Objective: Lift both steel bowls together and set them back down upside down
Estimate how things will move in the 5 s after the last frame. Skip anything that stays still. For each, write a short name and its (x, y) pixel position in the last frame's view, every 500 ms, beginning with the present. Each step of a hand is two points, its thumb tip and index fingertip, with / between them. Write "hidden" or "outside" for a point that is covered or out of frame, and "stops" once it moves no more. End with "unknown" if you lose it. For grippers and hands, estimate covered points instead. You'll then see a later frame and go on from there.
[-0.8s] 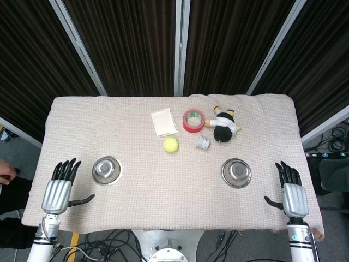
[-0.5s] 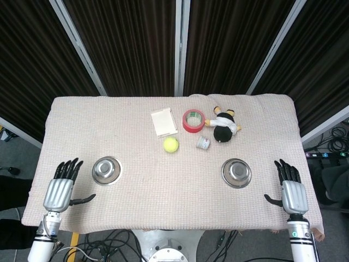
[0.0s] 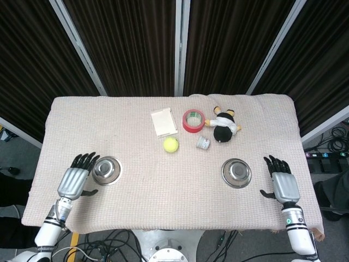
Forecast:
steel bowl: (107, 170) (107, 170) (107, 171) (108, 171) (108, 172) (109, 172) (109, 164) (116, 158) (129, 154) (149, 153) (156, 152)
steel bowl: (236, 173) (236, 173) (235, 172) (235, 171) (235, 171) (236, 170) (233, 167) (225, 159) (213, 151) (191, 149) (170, 149)
left robot hand: (98, 191)/(100, 156) (101, 189)/(107, 156) (104, 187)/(112, 157) (106, 187)/(114, 158) (107, 187)/(115, 159) (109, 185)/(114, 159) (110, 178)/(113, 151) (120, 173)/(118, 143) (137, 171)/(128, 138) (157, 171)/(148, 136) (164, 171)/(154, 136)
right robot hand: (260, 191)/(264, 157) (246, 186)/(244, 156) (237, 182)/(232, 155) (235, 181)/(231, 156) (235, 181)/(231, 157) (236, 181)/(230, 156) (234, 178)/(231, 154) (226, 172)/(227, 145) (213, 166)/(216, 135) (192, 163)/(194, 135) (173, 162)/(173, 136)

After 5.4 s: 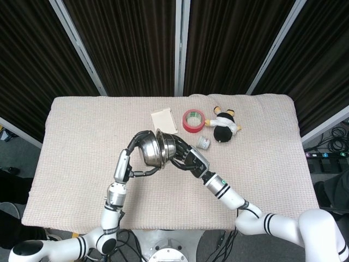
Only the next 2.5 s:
steel bowl: (152, 150) (141, 148) (118, 157) (119, 173) (120, 168) (120, 168)
steel bowl: (166, 148) (174, 146) (208, 162) (227, 179) (223, 182) (223, 182)
left robot hand: (159, 168)/(149, 133) (151, 166)/(140, 131) (123, 173)/(119, 143) (113, 187)/(124, 160) (114, 182)/(126, 151) (101, 183)/(105, 148)
right robot hand: (171, 160)/(171, 135) (179, 158)/(179, 133) (217, 173)/(214, 147) (239, 185)/(237, 160) (238, 181)/(241, 149) (248, 177)/(257, 142)

